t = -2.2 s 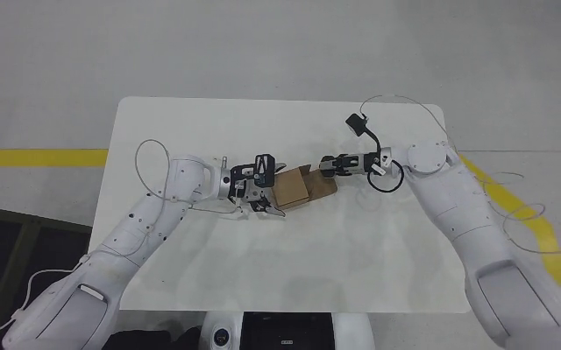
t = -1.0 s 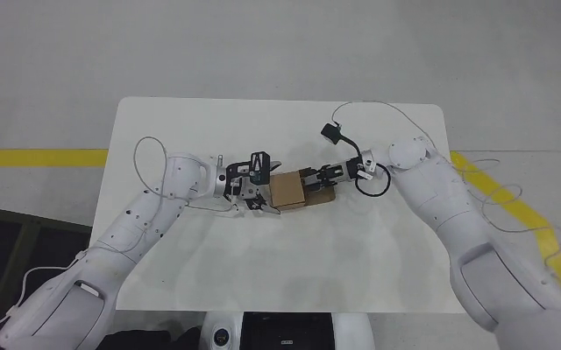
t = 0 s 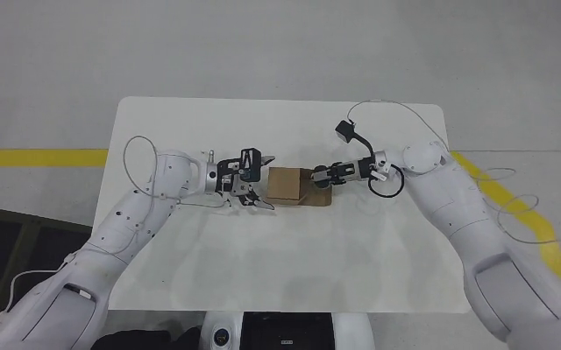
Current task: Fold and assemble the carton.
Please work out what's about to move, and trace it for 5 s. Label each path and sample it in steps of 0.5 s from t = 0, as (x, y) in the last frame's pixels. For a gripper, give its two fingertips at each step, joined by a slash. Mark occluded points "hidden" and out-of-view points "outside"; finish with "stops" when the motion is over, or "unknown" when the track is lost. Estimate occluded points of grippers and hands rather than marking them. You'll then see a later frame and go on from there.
right gripper: (311, 177)/(314, 180) (316, 173)/(318, 177) (311, 176)/(313, 179) (303, 180)/(306, 183) (312, 175)/(315, 178) (315, 162)/(317, 167) (304, 166)/(308, 171) (297, 176)/(300, 180) (296, 178)/(298, 182) (311, 172)/(313, 176) (313, 183)/(316, 185)

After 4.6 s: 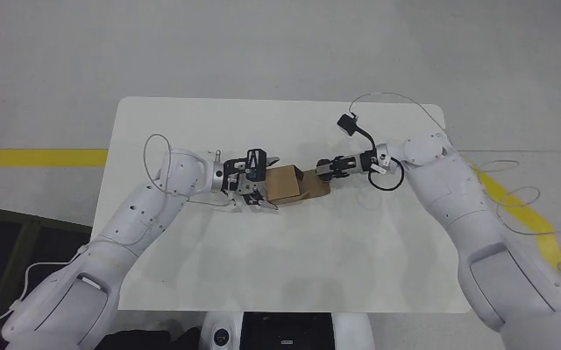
left gripper: (280, 158)/(278, 209) (279, 159)/(277, 209) (280, 161)/(277, 212) (281, 164)/(278, 211) (282, 169)/(278, 215) (280, 169)/(277, 215) (280, 168)/(277, 215) stops
right gripper: (315, 171)/(317, 175) (313, 185)/(316, 188) (302, 185)/(304, 189) (294, 192)/(296, 194) (289, 191)/(292, 194) (287, 191)/(289, 194) (287, 189)/(290, 193) (295, 181)/(297, 185) (319, 179)/(321, 182) (323, 189)/(326, 191) (315, 197)/(319, 199)

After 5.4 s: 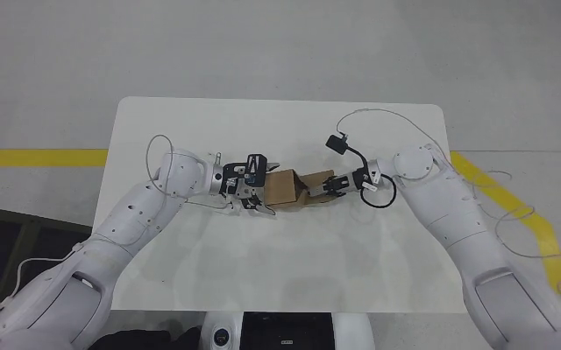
brown cardboard carton: (294, 188) (292, 187) (293, 185) (295, 187) (293, 189) (290, 191) (287, 194) stops
right gripper: (308, 193)/(312, 196) (302, 188)/(306, 193) (300, 185)/(304, 190) (316, 180)/(320, 185) (321, 180)/(324, 184) (313, 181)/(316, 185) (302, 184)/(306, 188) (295, 188)/(298, 191) (297, 190)/(300, 194) (304, 188)/(307, 191) (308, 186)/(311, 190)

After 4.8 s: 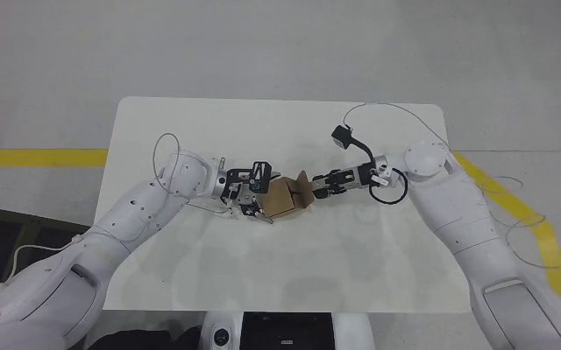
right gripper: (309, 186)/(311, 190) (308, 186)/(310, 190) (307, 186)/(309, 189) (306, 185)/(309, 189) (299, 193)/(302, 197) (299, 201)/(302, 204) (299, 201)/(302, 204) (300, 199)/(302, 202) stops

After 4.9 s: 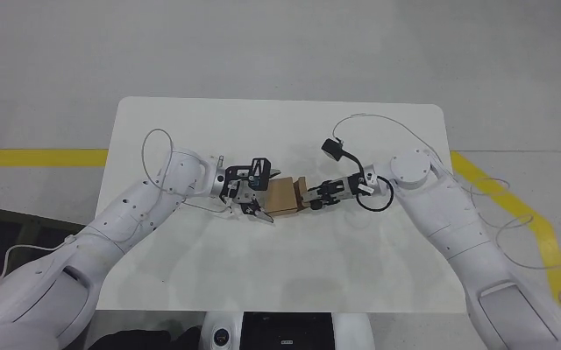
left gripper: (281, 171)/(273, 222) (281, 171)/(274, 221) (281, 171)/(273, 222) (280, 173)/(273, 221) (278, 172)/(269, 221) (278, 171)/(269, 221) (278, 171)/(269, 221) (279, 171)/(270, 221) (276, 167)/(269, 218) (257, 151)/(257, 201) (227, 128)/(238, 175)
right gripper: (302, 197)/(304, 203) (297, 196)/(300, 203) (294, 196)/(296, 204) (292, 198)/(295, 204) (292, 196)/(295, 202) (292, 195)/(295, 201) (293, 195)/(296, 200) (294, 194)/(296, 199) (297, 191)/(299, 195) (308, 177)/(311, 180) (325, 156)/(327, 157)

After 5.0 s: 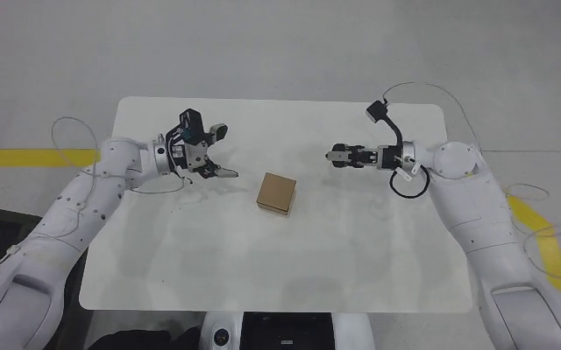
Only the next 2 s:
left gripper: (227, 128)/(238, 175) (195, 98)/(222, 138) (180, 80)/(211, 122) stops
right gripper: (325, 156)/(327, 157) (366, 108)/(367, 111) (391, 81)/(393, 85) stops

